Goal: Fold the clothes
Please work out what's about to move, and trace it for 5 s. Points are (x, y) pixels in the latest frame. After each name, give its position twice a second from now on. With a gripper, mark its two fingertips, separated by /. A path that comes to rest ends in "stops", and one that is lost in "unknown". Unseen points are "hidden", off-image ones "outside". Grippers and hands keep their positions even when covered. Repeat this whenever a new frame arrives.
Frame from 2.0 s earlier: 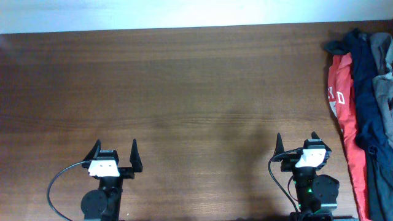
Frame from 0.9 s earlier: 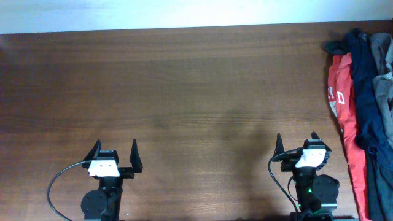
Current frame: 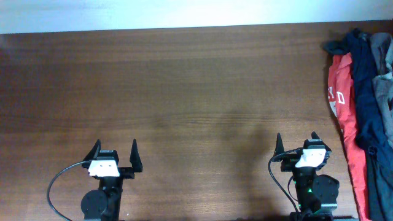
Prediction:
grey shorts: (386, 86) (386, 86) (386, 86) (386, 86) (386, 86) (386, 86) (386, 86) (386, 86) (385, 76) (341, 117) (226, 107)
robot's left gripper: (100, 141)/(133, 140) (98, 141)/(131, 140) (100, 137)/(134, 138) (91, 119)/(129, 121) (108, 82)/(141, 84) (119, 87)/(148, 88) (119, 87)/(149, 88) (120, 86)/(149, 88) (120, 88)/(149, 89) (108, 86)/(138, 85) (86, 76)/(120, 75)
robot's right gripper: (279, 135)/(312, 134) (279, 134)/(312, 133) (272, 136)/(303, 133) (275, 126)/(306, 125) (273, 99)/(301, 106) (374, 62)/outside outside outside outside (318, 24)/(318, 24) (180, 34)/(180, 34)

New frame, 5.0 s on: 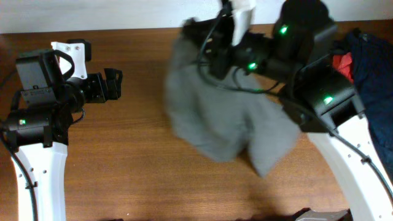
grey shorts: (226, 107) (163, 95) (272, 74) (305, 84) (212, 105) (243, 110) (251, 113) (252, 114) (251, 114) (248, 113) (238, 109)
robot's left gripper: (86, 76)/(120, 75) (82, 77)/(117, 75) (76, 78)/(112, 75) (73, 78)/(110, 74) (71, 78)/(108, 74) (71, 79)/(108, 74) (93, 80)/(127, 81) (103, 78)/(137, 83) (102, 78)/(137, 83) (102, 78)/(137, 83) (72, 74)/(112, 76)
robot's right gripper: (180, 34)/(180, 34) (238, 14)/(238, 14) outside outside (307, 38)/(307, 38) (248, 19)/(255, 15) (238, 33)/(266, 24) (285, 72)/(316, 77) (277, 113)/(304, 121) (268, 108)/(268, 108) (194, 64)/(194, 64)

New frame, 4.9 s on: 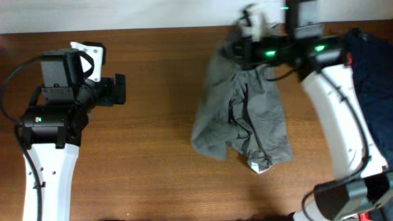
grey shorts: (241, 108) (224, 112) (206, 116) (192, 120) (193, 117) (202, 106) (205, 107) (206, 107) (204, 107) (184, 108) (171, 108)
robot's left gripper: (82, 77)/(120, 80) (54, 73)/(97, 73) (72, 73)/(112, 74) (110, 83)/(142, 86) (116, 86)/(146, 89) (116, 86)/(146, 89) (119, 82)/(148, 87) (132, 78)/(157, 86) (141, 96)/(141, 96) (92, 100)/(92, 100) (89, 102)/(89, 102)
robot's right gripper: (218, 54)/(218, 53) (146, 118)/(157, 107) (237, 85)/(259, 83) (250, 109)/(269, 109) (252, 104)/(252, 104) (260, 24)/(269, 22) (250, 76)/(280, 74) (247, 91)/(276, 93) (246, 100)/(274, 101) (243, 119)/(269, 119) (214, 146)/(234, 139)

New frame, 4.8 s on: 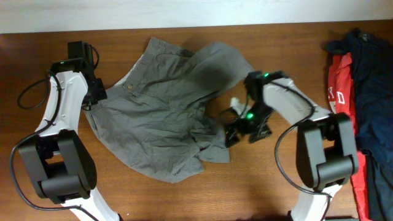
grey shorts: (170, 108) (172, 108) (173, 109) (176, 102) (178, 93) (180, 89) (181, 91) (180, 98) (179, 104) stops
robot's right gripper: (227, 147)/(249, 142) (210, 146)/(229, 138) (229, 141)/(229, 141) (270, 75)/(288, 73) (247, 106)/(269, 102) (240, 103)/(246, 101) (242, 128)/(242, 128) (233, 90)/(233, 90) (239, 99)/(254, 99) (224, 135)/(240, 132) (220, 140)/(231, 137)

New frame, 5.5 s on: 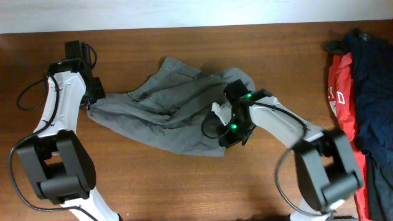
grey shorts: (179, 110) (166, 104) (153, 98) (158, 91) (174, 55) (177, 43) (182, 78) (185, 99) stops
robot's left gripper: (87, 100)/(87, 100) (67, 75)/(67, 75) (19, 56)/(19, 56) (37, 42)/(37, 42) outside (84, 34)/(85, 34) (67, 49)/(94, 47) (65, 58)/(96, 55) (83, 83)/(113, 78) (109, 107)/(127, 102) (130, 110)/(130, 110)
robot's right gripper: (222, 142)/(222, 142) (265, 71)/(265, 71) (293, 58)/(293, 58) (293, 56)/(293, 56) outside (263, 61)/(265, 61) (254, 80)/(274, 73) (245, 93)/(267, 90) (238, 97)/(258, 94) stops

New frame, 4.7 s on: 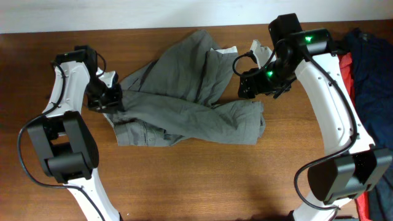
grey shorts: (185, 99) (187, 100) (190, 104) (190, 106) (190, 107) (193, 107) (202, 109) (209, 110) (209, 110) (207, 110) (199, 108)
robot's left gripper: (121, 112)/(123, 111) (131, 106)/(131, 106) (149, 137)/(149, 137) (141, 142)/(141, 142) (138, 140)/(138, 140) (137, 140)/(137, 140) (131, 141)/(141, 141) (119, 117)/(142, 115) (121, 113)/(137, 109) (121, 107)/(133, 105) (120, 104)/(120, 104)
robot's right gripper: (239, 96)/(260, 92) (240, 96)/(261, 92) (242, 99)/(264, 95) (251, 121)/(275, 120) (249, 147)/(261, 149) (277, 116)/(277, 116) (301, 99)/(309, 102) (297, 98)/(316, 103) (272, 98)/(292, 101) (255, 104)/(276, 105) (251, 126)/(271, 128)

